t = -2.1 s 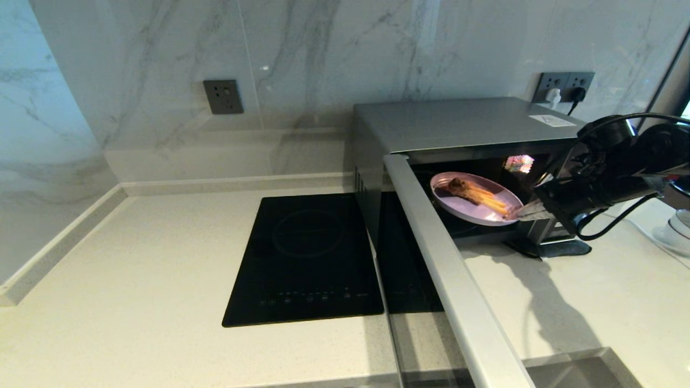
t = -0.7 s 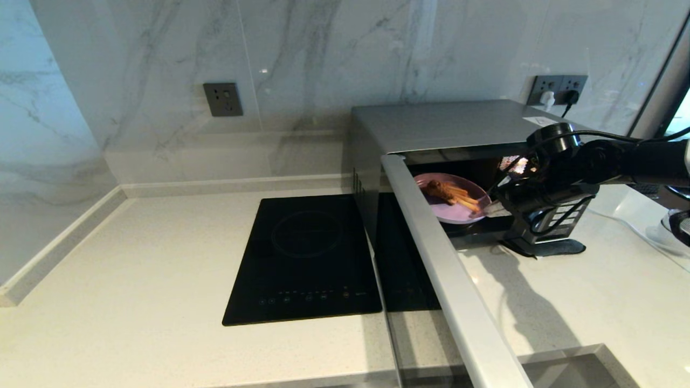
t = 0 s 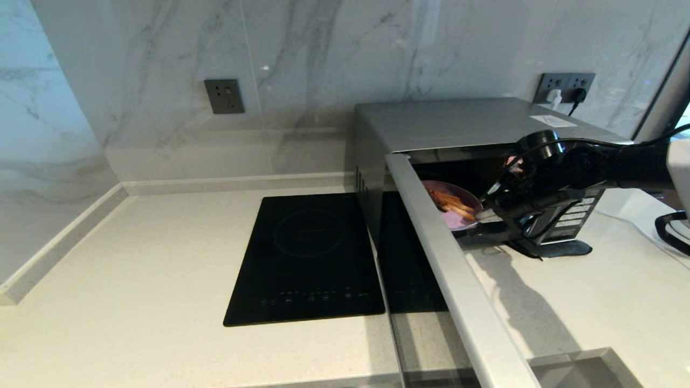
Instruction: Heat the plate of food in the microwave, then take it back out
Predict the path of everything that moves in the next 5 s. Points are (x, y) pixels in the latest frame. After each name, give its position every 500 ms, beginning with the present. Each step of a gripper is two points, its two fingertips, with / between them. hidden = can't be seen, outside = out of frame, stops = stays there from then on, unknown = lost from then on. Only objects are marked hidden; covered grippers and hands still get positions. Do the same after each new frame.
purple plate with food: (444, 205) (458, 208) (469, 203) (469, 203) (465, 209) (465, 211) (463, 212) stops
robot's right gripper: (490, 217)/(491, 218) (508, 217)/(509, 218) (512, 213)/(513, 214) (513, 214)/(513, 215) (509, 219)/(510, 220) (507, 218)/(508, 219) (505, 221)/(505, 221) (493, 214)/(510, 230) (494, 203)/(520, 228) (517, 191)/(550, 221) (551, 184)/(594, 218)

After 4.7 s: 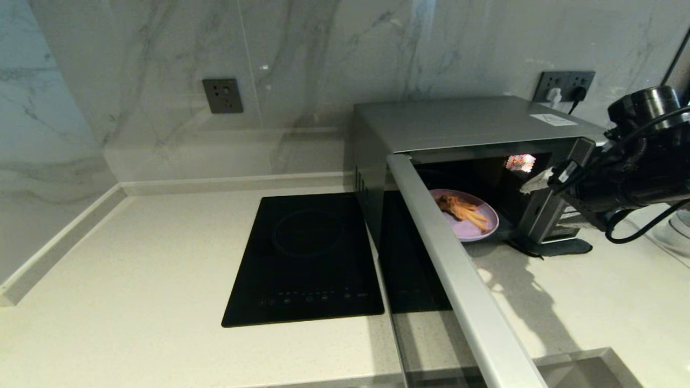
microwave door: (442, 300) (442, 300) (442, 300) (442, 300) (442, 300) (442, 300) (442, 300) (442, 300) (452, 300) (472, 296) (495, 289)
robot's right gripper: (528, 189)/(565, 220) (563, 182)/(608, 217) (603, 192)/(655, 227) (653, 211)/(668, 222) (647, 176)/(648, 177) (640, 104)/(638, 106) (519, 213)/(519, 214) (454, 290)/(455, 290) (447, 319)/(448, 318) (475, 278)/(477, 278) (508, 262)/(509, 263)

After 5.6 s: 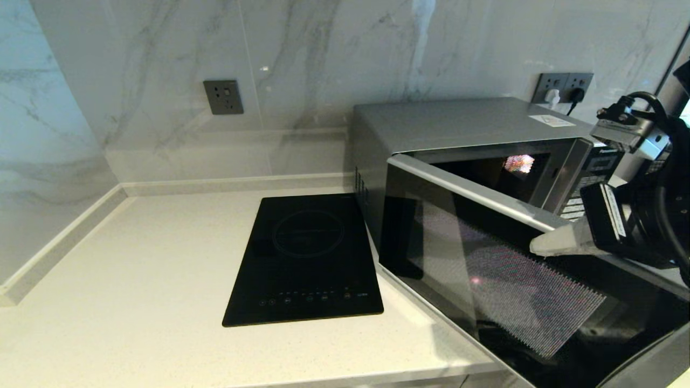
microwave door: (522, 280) (523, 257) (517, 235) (502, 218) (491, 210) (485, 207) stops
robot's right gripper: (539, 244)/(540, 245) (566, 221)/(567, 221) (595, 208)/(596, 209) (590, 179)/(592, 179) (574, 165)/(575, 165) (567, 163)/(568, 164) (558, 165)/(559, 166) (551, 163)/(552, 163) (566, 160)/(567, 161) (663, 142)/(664, 143) outside

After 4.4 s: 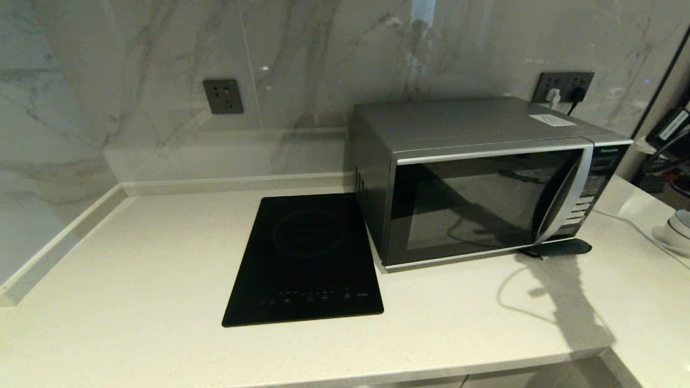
robot's right gripper: (642, 144)/(643, 145) outside (654, 178)/(654, 179) (628, 217)/(629, 218) (609, 206)/(609, 207) (607, 199)/(608, 200) (606, 202)/(606, 203) (590, 229)/(590, 229) (581, 242)/(581, 243) (578, 237)/(578, 238) (569, 233)/(569, 234)

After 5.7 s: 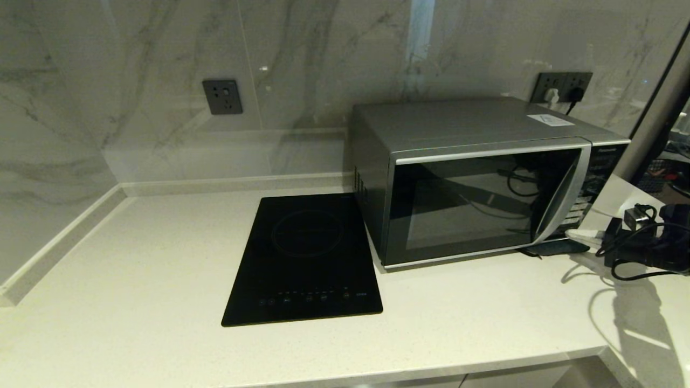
robot's right gripper: (565, 231)/(565, 232) (589, 223)/(589, 223) (658, 193)/(659, 194) outside outside outside outside outside outside stops

